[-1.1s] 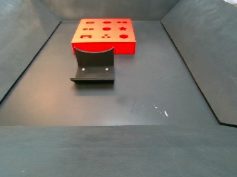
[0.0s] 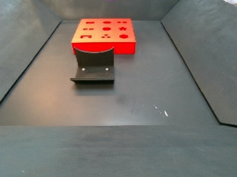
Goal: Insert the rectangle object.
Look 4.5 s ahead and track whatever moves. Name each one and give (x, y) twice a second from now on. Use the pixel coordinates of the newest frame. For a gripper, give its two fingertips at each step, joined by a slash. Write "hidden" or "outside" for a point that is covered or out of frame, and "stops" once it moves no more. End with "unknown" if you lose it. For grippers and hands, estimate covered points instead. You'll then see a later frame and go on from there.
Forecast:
purple rectangular block: (110, 0) (99, 1) (95, 1) (94, 3) (92, 6) (90, 10) (91, 9) (88, 11) (92, 15) (91, 18)
robot gripper: outside outside outside outside outside (84, 4)/(95, 6) (86, 3)/(96, 4) (83, 6)/(93, 7) (87, 9)/(97, 10) (86, 13)/(96, 14)

